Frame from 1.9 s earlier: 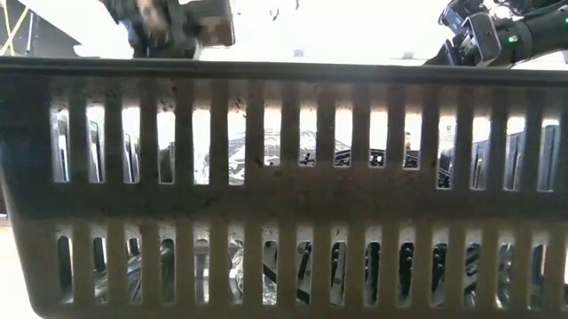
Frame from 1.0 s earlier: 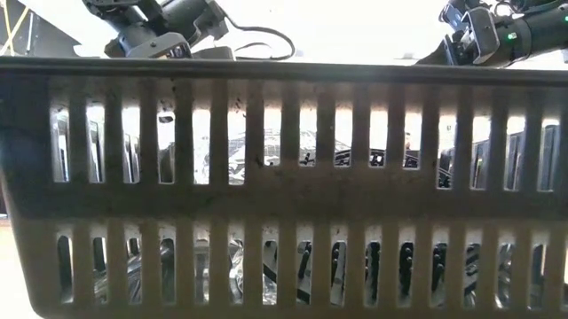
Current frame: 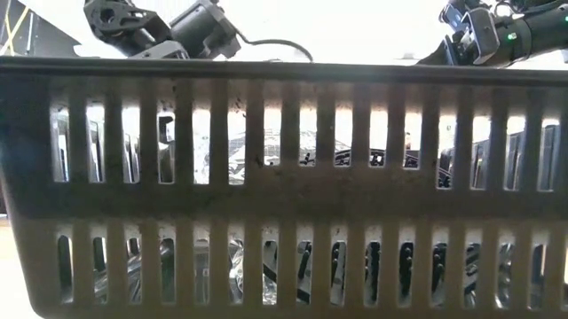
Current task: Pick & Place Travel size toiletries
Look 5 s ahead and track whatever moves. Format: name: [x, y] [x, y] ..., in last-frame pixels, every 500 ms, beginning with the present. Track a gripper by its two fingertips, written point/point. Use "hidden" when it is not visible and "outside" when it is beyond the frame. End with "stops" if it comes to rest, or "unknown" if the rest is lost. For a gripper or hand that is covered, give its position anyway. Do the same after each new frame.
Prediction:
left gripper: [163, 159]/[188, 159] [163, 173]/[187, 173] [164, 177]/[186, 177] [164, 179]/[185, 179] [165, 180]/[185, 180] [167, 181]/[183, 181] [170, 182]/[182, 182] [181, 173]/[190, 173] [204, 148]/[213, 148] [228, 123]/[236, 123] [241, 108]/[250, 108]

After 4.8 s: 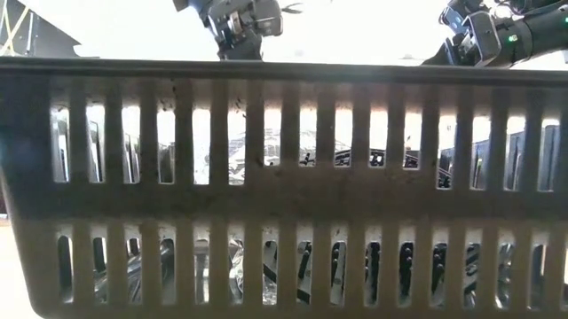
shiny crinkled plastic pouch: hidden hidden hidden [330, 62] [337, 110] [344, 159] [348, 188] stops
left gripper: [241, 108]/[250, 108] outside outside outside outside outside [325, 92]/[334, 89] [342, 86]/[349, 83] [346, 84]/[353, 81] [316, 88]/[325, 84] [309, 82]/[319, 78]
right gripper: [406, 78]/[410, 82] [403, 76]/[407, 80] [400, 74]/[405, 78] [399, 72]/[403, 76] stops

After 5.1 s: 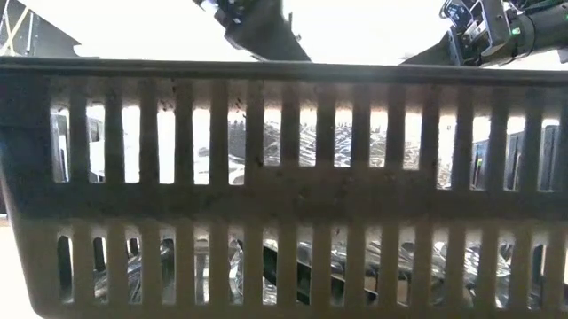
left gripper: [309, 80]/[319, 76] [229, 63]/[248, 46] [171, 56]/[188, 29] [128, 57]/[135, 22] [108, 56]/[113, 22] [105, 70]/[109, 37] [104, 81]/[108, 49] [106, 87]/[110, 58] stops
right gripper: [397, 68]/[401, 73] [396, 68]/[401, 73] [396, 68]/[400, 73] [396, 68]/[400, 73] [396, 68]/[400, 73] [396, 68]/[400, 73] [397, 69]/[401, 74] [399, 71]/[403, 75] [407, 58]/[433, 83] [437, 38]/[468, 70] [451, 34]/[480, 71]

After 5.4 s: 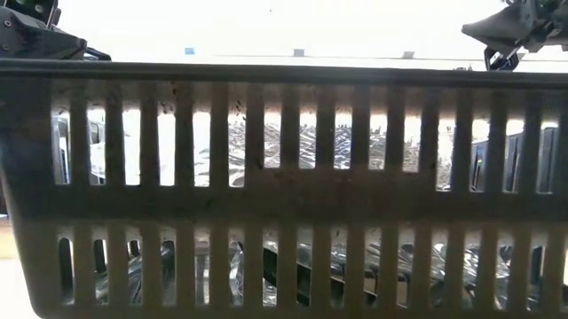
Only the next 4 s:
right gripper: [461, 29]/[489, 71] [465, 43]/[486, 82] [462, 65]/[482, 97] [453, 72]/[474, 103] stops

